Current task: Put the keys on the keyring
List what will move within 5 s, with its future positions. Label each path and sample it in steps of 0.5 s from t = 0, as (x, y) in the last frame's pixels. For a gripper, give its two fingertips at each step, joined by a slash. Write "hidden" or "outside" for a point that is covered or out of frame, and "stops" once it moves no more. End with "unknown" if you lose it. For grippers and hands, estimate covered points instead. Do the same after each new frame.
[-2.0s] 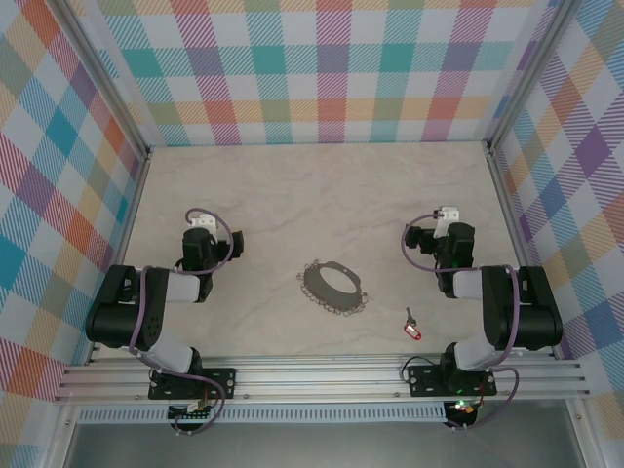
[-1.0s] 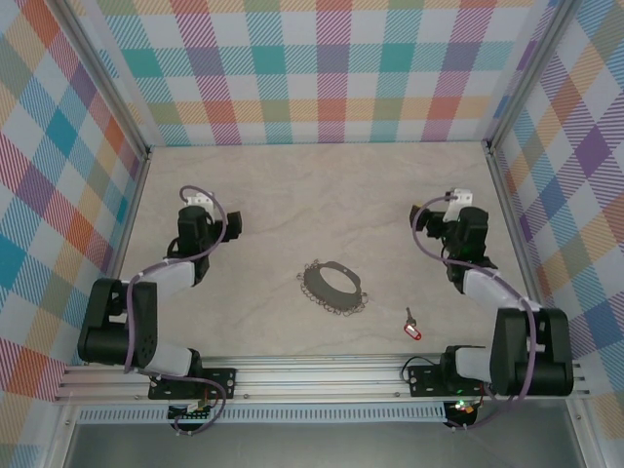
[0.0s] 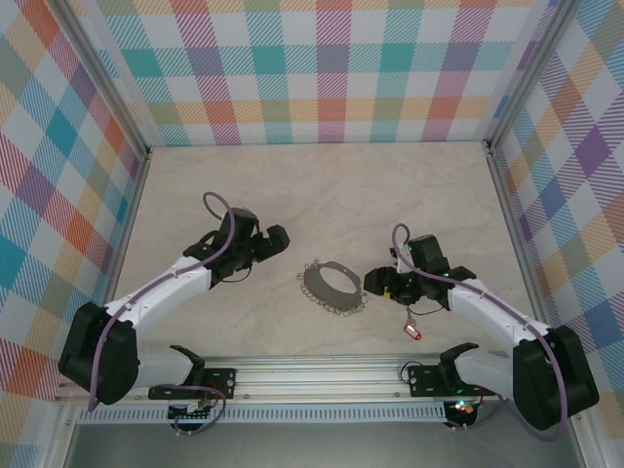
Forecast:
metal oval keyring plate with small rings: (332, 287) (331, 287) (311, 279) (293, 272) (295, 273) (305, 275) (312, 277) (314, 277) (315, 277) (313, 276) (306, 272)
robot's left gripper: (253, 253)/(282, 239) (261, 261)/(289, 245) (263, 260)/(291, 244) (256, 257)/(283, 239) (251, 263)/(279, 246) (256, 262)/(286, 248) (302, 250)/(332, 240) (287, 228)/(317, 216) (276, 232)/(306, 220) (270, 233)/(301, 220) (263, 230)/(292, 215)
robot's right gripper: (363, 286)/(379, 292) (352, 300)/(367, 305) (319, 299)/(334, 302) (306, 275)/(323, 278) (322, 268)/(344, 272) (332, 269)/(354, 275) (336, 273)/(358, 279) (338, 280)/(359, 288) (329, 286)/(351, 293) (310, 289)/(333, 294) (291, 280)/(313, 283)

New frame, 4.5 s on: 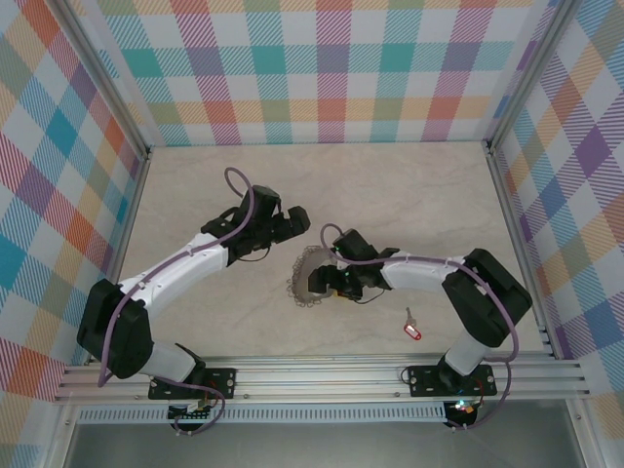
robot's left gripper: (271, 233)/(301, 220) (263, 230)/(293, 216) (273, 227)/(302, 213) (299, 234)/(327, 223) (316, 244)/(345, 235) (332, 249)/(362, 241) (306, 237)/(336, 227) (290, 256)/(320, 244) (286, 256)/(315, 243) (284, 255)/(313, 242) (279, 262)/(308, 248)
robot's right gripper: (311, 289)/(333, 294) (291, 280)/(313, 284) (334, 252)/(355, 260) (348, 263)/(370, 269) (357, 257)/(384, 264) (354, 266)/(377, 273) (351, 278)/(364, 283) (345, 274)/(355, 277) (339, 269)/(348, 272) (338, 271)/(346, 273) (337, 275)/(341, 276)

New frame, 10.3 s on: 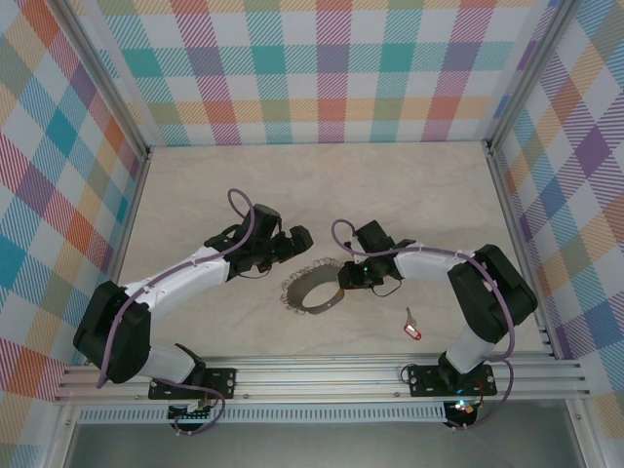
metal oval keyring plate with small rings: (314, 287) (314, 287) (314, 286) (312, 285) (313, 279) (316, 269) (322, 254) (324, 245) (324, 244) (329, 242) (331, 241)
robot's left gripper: (278, 256)/(306, 241) (278, 256)/(306, 241) (278, 256)/(306, 241) (279, 256)/(307, 242) (279, 246)/(307, 233) (289, 236)/(315, 227) (297, 235)/(320, 228) (308, 216)/(320, 215) (314, 213)/(323, 214) (321, 213)/(326, 214) (324, 212)/(329, 212)
robot's right gripper: (341, 284)/(348, 283) (342, 284)/(349, 283) (345, 284)/(346, 284) (345, 281)/(346, 281) (336, 263)/(336, 263) (335, 257)/(335, 257) (334, 231)/(334, 231) (331, 223)/(331, 223) stops

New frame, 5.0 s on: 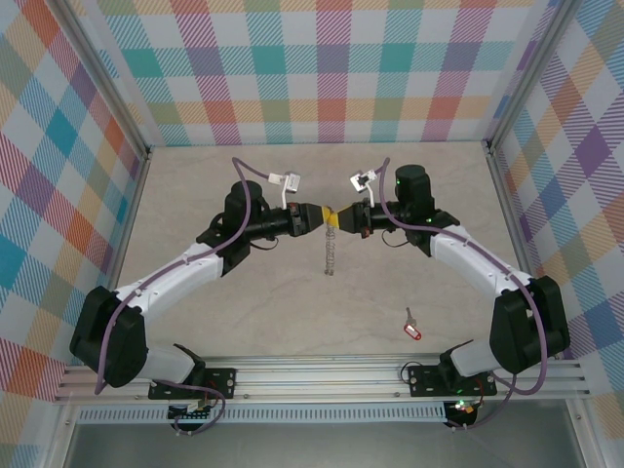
metal oval keyring plate with small rings: (331, 241) (332, 242) (331, 242) (329, 237) (334, 237) (337, 239) (338, 246) (338, 253) (338, 254) (343, 251) (343, 254)
robot's left gripper: (324, 212)/(329, 212) (327, 214)/(330, 215) (330, 215)/(331, 215) (332, 214)/(334, 214) (333, 212)/(334, 212) (333, 213)/(333, 213) (330, 224)/(330, 224) (334, 233)/(334, 233) stops
robot's right gripper: (329, 219)/(329, 219) (332, 216)/(333, 215) (333, 215)/(334, 215) (335, 214)/(335, 214) (335, 213)/(335, 213) (335, 214)/(337, 211) (346, 218)/(351, 216) (345, 225)/(349, 224) (344, 230)/(346, 230) stops

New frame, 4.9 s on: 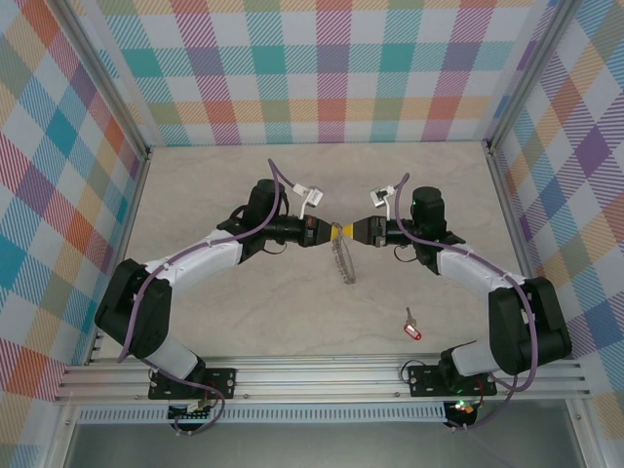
metal oval keyring plate with small rings: (343, 254) (342, 257) (344, 255) (331, 245) (335, 243) (340, 241) (342, 235) (343, 229) (343, 227) (339, 231) (343, 235)
robot's left gripper: (338, 234)/(338, 234) (338, 234)/(338, 234) (339, 234)/(339, 234) (332, 226)/(337, 228) (289, 217)/(319, 211) (289, 212)/(314, 205) (325, 203)/(334, 203) (334, 199)/(340, 199) (337, 201)/(341, 200) (341, 199)/(341, 199) (341, 206)/(341, 206)
robot's right gripper: (343, 231)/(345, 231) (341, 233)/(344, 233) (342, 233)/(342, 233) (342, 230)/(342, 230) (344, 226)/(344, 226) (345, 213)/(345, 213) (347, 199)/(348, 199) (346, 199)/(347, 199) (344, 201)/(344, 201) (343, 202)/(343, 202) (345, 207)/(349, 206)

